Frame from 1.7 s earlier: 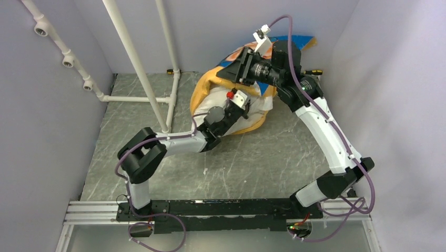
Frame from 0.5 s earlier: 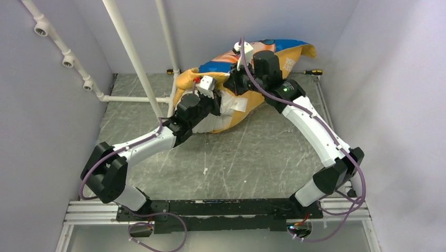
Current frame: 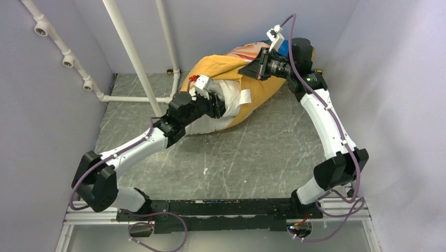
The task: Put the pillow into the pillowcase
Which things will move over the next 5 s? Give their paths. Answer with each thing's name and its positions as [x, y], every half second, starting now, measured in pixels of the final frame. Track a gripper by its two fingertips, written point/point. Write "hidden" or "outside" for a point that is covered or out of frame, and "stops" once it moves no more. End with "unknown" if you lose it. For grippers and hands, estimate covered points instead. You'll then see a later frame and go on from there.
white pillow: [236, 91] [234, 90] [233, 90] [229, 92] [227, 93] [226, 94] [226, 95] [227, 95] [227, 95] [225, 93] [225, 91]
robot's left gripper: [223, 99]/[231, 103] [225, 94]/[228, 96] [232, 84]/[239, 90] [200, 93]/[217, 103] [202, 77]/[218, 88] [205, 64]/[219, 73] [215, 69]/[215, 69] [209, 71]/[209, 71] [204, 77]/[204, 77] [196, 83]/[196, 83] [186, 81]/[186, 81]
robot's right gripper: [239, 71]/[239, 71] [226, 70]/[226, 70] [228, 65]/[228, 65] [228, 62]/[228, 62] [227, 62]/[227, 62] [227, 61]/[227, 62] [227, 59]/[227, 61] [217, 81]/[231, 78] [199, 122]/[206, 116] [207, 101]/[209, 100] [211, 92]/[212, 92]

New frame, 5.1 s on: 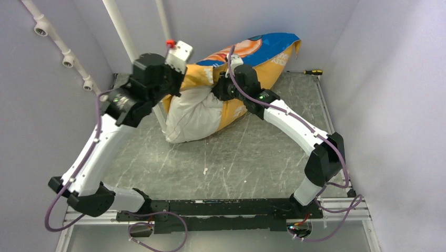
robot's left gripper: [182, 77]/[182, 77] [172, 87]/[190, 99] [196, 78]/[197, 79] [188, 70]/[195, 76] [181, 70]/[192, 78] [178, 74]/[190, 82] [175, 75]/[191, 85] [159, 80]/[182, 89] [177, 96]/[197, 105] [202, 100]/[202, 100] [202, 100]/[202, 100]
robot's right gripper: [214, 90]/[215, 90] [214, 90]/[215, 90] [213, 89]/[214, 89] [215, 85]/[222, 83] [193, 105]/[200, 102] [219, 102]/[230, 100] [222, 113]/[223, 113] [229, 110]/[229, 110] [225, 91]/[225, 91] [222, 93]/[235, 92] [220, 105]/[225, 104]

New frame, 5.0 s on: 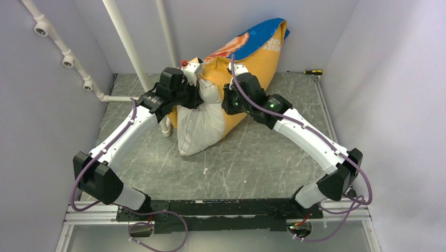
white pillow: [222, 91] [222, 91] [222, 91] [222, 91] [222, 91] [223, 91] [224, 91] [225, 89] [226, 83] [240, 83] [267, 103]
blue and orange Mickey pillowcase: [236, 74] [236, 74] [236, 74] [236, 74] [236, 74] [237, 74] [238, 74] [238, 73] [235, 70] [247, 79] [276, 99]
robot's left gripper: [202, 100]/[202, 100] [202, 100]/[202, 100] [202, 100]/[202, 100] [202, 100]/[202, 100] [203, 100]/[203, 100] [203, 99]/[203, 99] [204, 99]/[204, 99] [210, 96]/[210, 97] [225, 84]/[225, 84] [232, 62]/[233, 62] [247, 84]/[248, 84]
robot's right gripper: [223, 105]/[225, 104] [225, 100]/[235, 98] [223, 103]/[231, 102] [234, 97]/[235, 97] [219, 101]/[234, 97] [226, 99]/[235, 97] [234, 97]/[237, 97] [234, 97]/[234, 97] [225, 91]/[226, 91] [217, 80]/[217, 80] [230, 87]/[231, 87]

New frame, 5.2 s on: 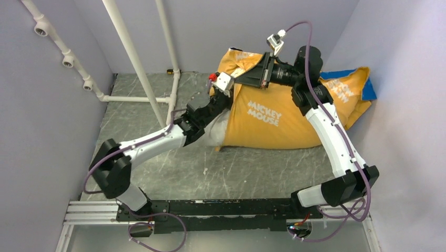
white pillow: [279, 111] [274, 130] [269, 138] [256, 139] [255, 136] [262, 129] [257, 108] [246, 88] [249, 82] [251, 74] [251, 74]
blue and orange Mickey pillowcase: [289, 108] [285, 127] [284, 135] [270, 138] [271, 137] [273, 131] [263, 107] [252, 85] [256, 81] [261, 78] [261, 78]
robot's left gripper: [246, 90]/[246, 90] [246, 101]/[247, 101] [215, 108]/[234, 116] [182, 139]/[202, 139] [170, 158]/[191, 156] [212, 145]/[212, 145] [244, 129]/[244, 129] [247, 123]/[247, 123] [246, 106]/[246, 106] [244, 100]/[244, 100] [243, 100]/[243, 100]
robot's right gripper: [234, 79]/[234, 79] [230, 75]/[230, 76] [224, 89]/[224, 89] [212, 100]/[212, 100] [221, 91]/[222, 91] [213, 90]/[213, 90] [206, 83]/[206, 83] [202, 81]/[215, 84] [237, 123]/[251, 116] [226, 137]/[239, 129] [237, 141]/[252, 141]

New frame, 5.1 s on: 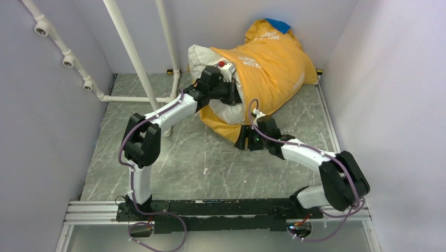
white pillow: [251, 74] [255, 81] [253, 92] [250, 94] [246, 90] [245, 87] [246, 84] [251, 89] [246, 96] [238, 97] hidden
blue and orange Mickey pillowcase: [261, 78] [267, 81] [268, 91] [264, 93] [256, 89] [255, 87] [254, 85] [264, 86] [257, 87] [244, 88] [243, 92]
robot's left gripper: [243, 100]/[243, 100] [237, 98]/[248, 102] [214, 80]/[229, 92] [199, 85]/[216, 98] [216, 90]/[234, 100] [218, 80]/[218, 80] [222, 79]/[222, 79] [265, 86]/[265, 86] [205, 85]/[205, 85] [179, 100]/[197, 97] [175, 98]/[193, 98]
robot's right gripper: [235, 145]/[247, 144] [237, 117]/[237, 117] [253, 73]/[254, 73] [239, 54]/[239, 55] [219, 56]/[219, 56] [222, 50]/[225, 53] [254, 76]/[268, 80] [265, 87]/[278, 93] [235, 75]/[247, 80] [246, 103]/[262, 105] [219, 162]/[230, 161]

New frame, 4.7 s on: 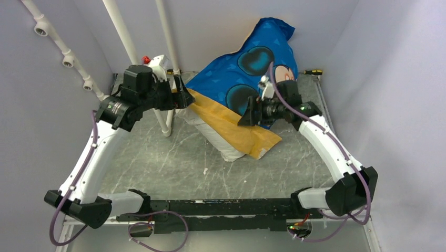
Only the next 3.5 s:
blue and orange Mickey pillowcase: [244, 88] [242, 96] [241, 97] stops
robot's left gripper: [176, 101]/[194, 99] [184, 97]/[200, 98] [191, 96]/[195, 96] [167, 110]/[178, 110] [172, 104]/[190, 106] [151, 118]/[168, 117] [133, 137]/[153, 132] [141, 135]/[159, 133]
robot's right gripper: [238, 124]/[251, 123] [206, 170]/[215, 167] [227, 126]/[240, 127] [196, 113]/[210, 114] [233, 93]/[249, 94] [283, 114]/[302, 122] [294, 138]/[313, 148] [295, 130]/[314, 138]

